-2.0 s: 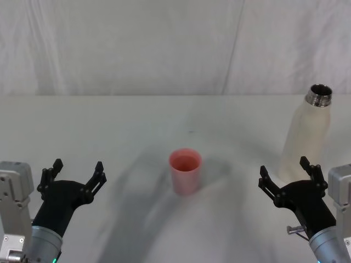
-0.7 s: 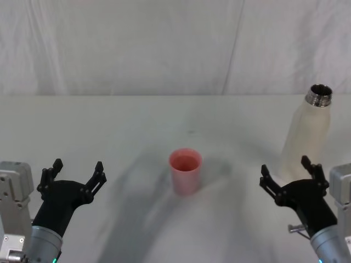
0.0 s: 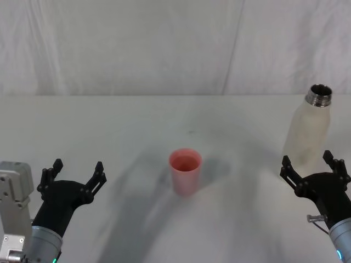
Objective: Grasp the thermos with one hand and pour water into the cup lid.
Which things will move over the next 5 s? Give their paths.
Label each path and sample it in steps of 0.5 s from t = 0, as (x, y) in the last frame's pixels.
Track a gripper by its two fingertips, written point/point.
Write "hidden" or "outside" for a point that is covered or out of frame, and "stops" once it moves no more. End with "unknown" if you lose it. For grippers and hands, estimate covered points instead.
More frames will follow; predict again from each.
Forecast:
robot's right gripper: (286, 157)/(324, 154) (289, 156)/(326, 154) (289, 157)/(326, 154) (290, 152)/(327, 148) (292, 148)/(328, 145) (291, 144)/(326, 141) (289, 143)/(324, 139) (286, 140)/(321, 137) (285, 139)/(319, 135) stops

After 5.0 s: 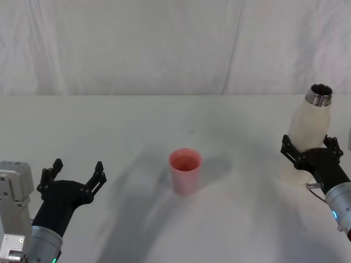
cream thermos bottle: (307, 136) (307, 136) (304, 130) (296, 126) (288, 125) (273, 122) (259, 123) (249, 128) (244, 133) (239, 138) (241, 137)
robot's right gripper: (285, 136)/(319, 133) (286, 136)/(318, 133) (282, 132)/(315, 126) (276, 130)/(309, 120) (267, 132)/(299, 115) (254, 129)/(283, 107) (240, 133)/(265, 106) (228, 141)/(248, 112) (226, 147)/(243, 118) (229, 150)/(243, 121) (232, 149)/(243, 120)

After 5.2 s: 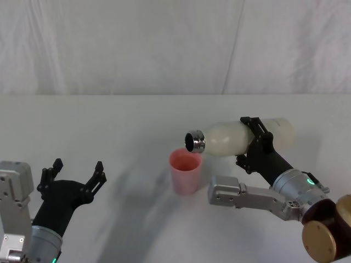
cream thermos bottle: (241, 137) (243, 135) (244, 133) (245, 131) (246, 129) (245, 129) stops
robot's right gripper: (232, 149)/(242, 120) (235, 146)/(244, 117) (237, 143)/(244, 116) (237, 141)/(243, 113) (238, 140)/(243, 113) (237, 139)/(242, 112) (237, 138)/(241, 111) (237, 138)/(241, 111) (239, 138)/(242, 111) stops

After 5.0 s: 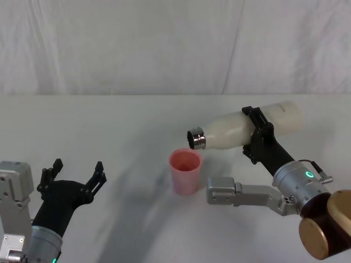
cream thermos bottle: (247, 127) (247, 125) (250, 121) (258, 116) (267, 111) (276, 106) (286, 112) (293, 122) (298, 127) (302, 133) (302, 134)
robot's right gripper: (239, 138)/(244, 110) (237, 136)/(248, 107) (239, 132)/(254, 103) (240, 125)/(259, 97) (245, 118)/(272, 93) (257, 112)/(290, 94) (266, 118)/(299, 107) (272, 124)/(305, 117) (278, 130)/(310, 126) (281, 133)/(314, 129) (281, 134)/(313, 130)

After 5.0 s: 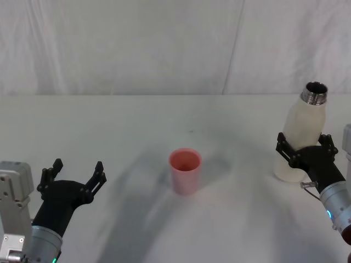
robot's right gripper: (281, 134)/(313, 130) (280, 135)/(312, 131) (280, 135)/(312, 131) (279, 136)/(313, 131) (280, 135)/(313, 132) (280, 136)/(313, 133) (282, 137)/(316, 133) (285, 138)/(319, 134) (290, 140)/(325, 136) (294, 148)/(330, 143) (289, 160)/(324, 155)

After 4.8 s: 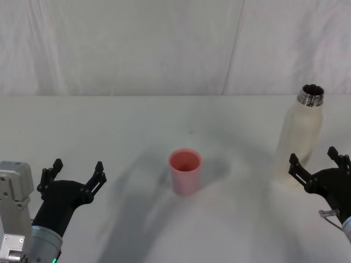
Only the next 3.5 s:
robot's right gripper: (292, 156)/(328, 151) (280, 166)/(315, 160) (264, 174)/(298, 166) (254, 175)/(288, 167) (250, 174)/(284, 166) stops

